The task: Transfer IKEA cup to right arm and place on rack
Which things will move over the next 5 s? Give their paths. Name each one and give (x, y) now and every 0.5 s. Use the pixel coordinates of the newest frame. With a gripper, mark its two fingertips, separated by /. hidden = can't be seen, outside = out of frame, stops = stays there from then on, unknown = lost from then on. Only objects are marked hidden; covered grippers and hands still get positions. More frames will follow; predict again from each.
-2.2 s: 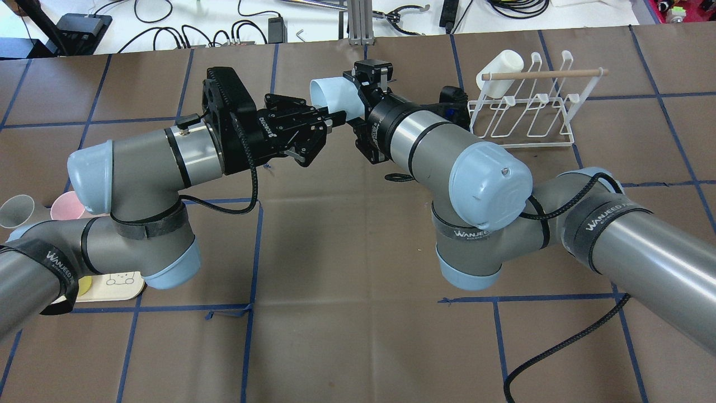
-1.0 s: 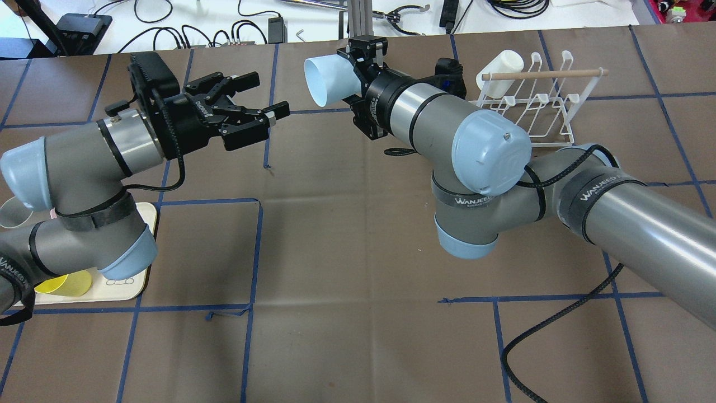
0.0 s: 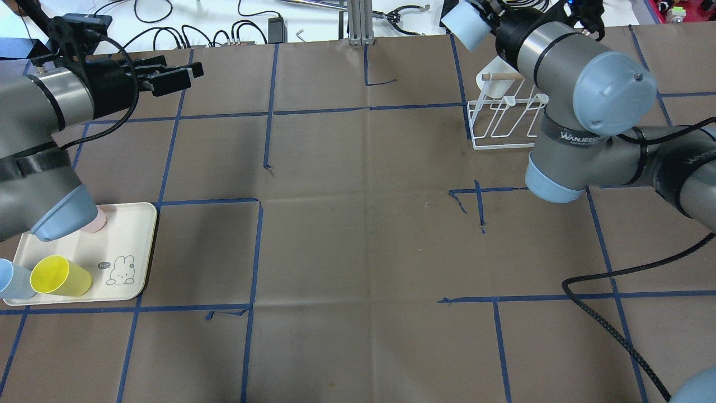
light blue cup: (469, 22) (536, 24) (568, 22) (581, 23) (582, 28) (578, 37) (573, 46) (566, 56) (560, 66) (557, 72) (557, 72)
robot's left gripper: (168, 60)/(202, 66) (175, 63)/(218, 69) (157, 114)/(210, 116) (140, 154)/(198, 152) (141, 151)/(200, 150) (147, 141)/(204, 140) (150, 141)/(207, 140) (155, 142)/(212, 140) (160, 138)/(216, 137) stops
robot's right gripper: outside/(491, 21) (531, 1)/(561, 11) (560, 2)/(593, 4) (573, 6)/(605, 8) (572, 13)/(603, 15) (566, 24)/(596, 25) (560, 34)/(594, 36) (558, 33)/(600, 36) (565, 7)/(610, 10) (538, 11)/(583, 14) (502, 49)/(549, 51)

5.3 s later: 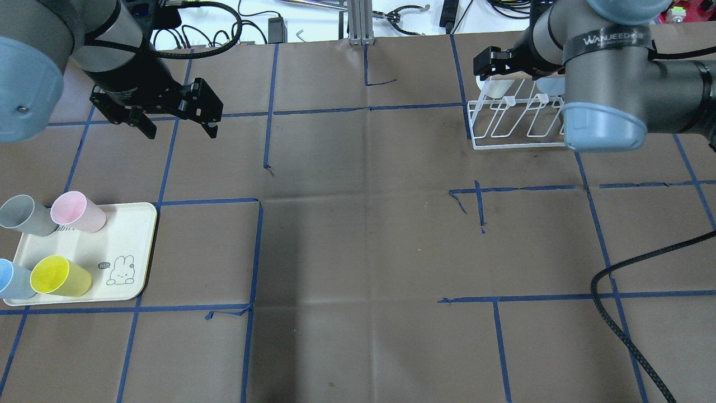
robot's right gripper: (484, 76)/(531, 77) (487, 114)/(541, 115) (482, 132)/(540, 132) (469, 127)/(528, 127) (472, 137)/(531, 136) (473, 147)/(533, 146) stops

